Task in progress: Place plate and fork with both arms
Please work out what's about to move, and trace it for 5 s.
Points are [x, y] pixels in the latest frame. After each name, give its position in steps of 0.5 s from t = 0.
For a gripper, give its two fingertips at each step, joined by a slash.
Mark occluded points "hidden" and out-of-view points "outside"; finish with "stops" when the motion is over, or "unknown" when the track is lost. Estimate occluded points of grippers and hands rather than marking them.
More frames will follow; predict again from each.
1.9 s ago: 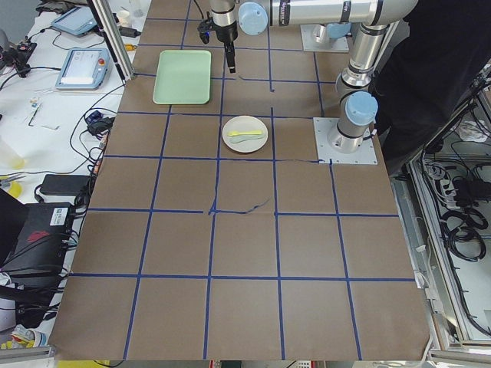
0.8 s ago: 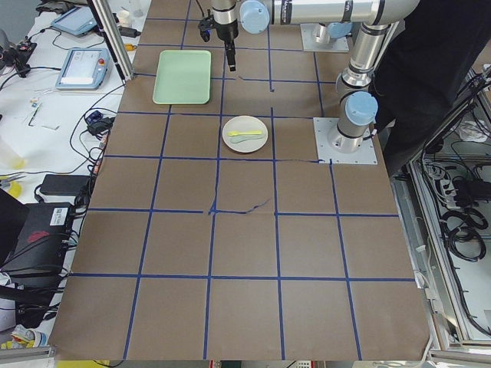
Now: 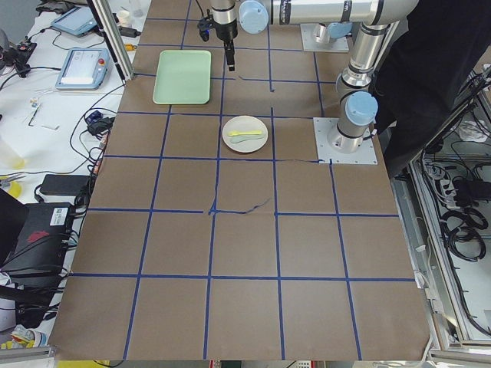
robot's left gripper: [232, 71]/[230, 56] [232, 73]/[230, 59] [228, 108]/[225, 92] [236, 145]/[236, 126] [248, 154]/[247, 137] [249, 159]/[248, 144] [249, 158]/[248, 152] [244, 149]/[244, 149] [230, 132]/[230, 131] [203, 104]/[203, 103] [187, 89]/[187, 88]
robot's right gripper: [232, 3]/outside [232, 4]/outside [230, 8]/outside [230, 10]/outside [229, 12]/[230, 1] [229, 15]/[230, 4] [228, 16]/[229, 5] [228, 15]/[228, 4] [227, 14]/[228, 2] [227, 11]/outside [227, 10]/outside

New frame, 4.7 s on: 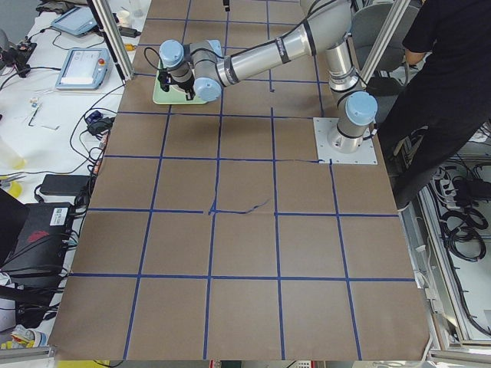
robot's left gripper: [193, 96]/[193, 95] [185, 86]/[185, 86] [188, 86]/[188, 85] [185, 85]/[186, 79] [178, 93]/[181, 76] [185, 104]/[189, 87] [190, 107]/[194, 90] stops
robot's right gripper: [227, 10]/outside [227, 10]/outside [227, 10]/outside [225, 10]/outside [208, 17]/[209, 7] [192, 42]/[193, 35] [190, 62]/[191, 56] [192, 68]/[193, 63] [193, 72]/[194, 67] stops

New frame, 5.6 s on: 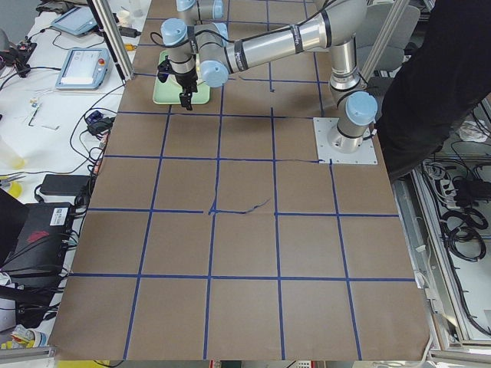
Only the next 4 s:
robot's left gripper: [190, 110]/[195, 94] [190, 110]/[194, 93] [190, 110]/[195, 93] [191, 110]/[195, 93] [190, 108]/[195, 91] [194, 94]/[197, 78] [214, 77]/[214, 62] [222, 68]/[221, 53] [225, 63]/[224, 48]
robot's right gripper: [193, 69]/[193, 69] [189, 58]/[189, 58] [187, 52]/[188, 51] [191, 51]/[191, 49] [192, 46]/[193, 37] [202, 28]/[204, 16] [218, 12]/[220, 1] [228, 6]/outside [232, 4]/outside

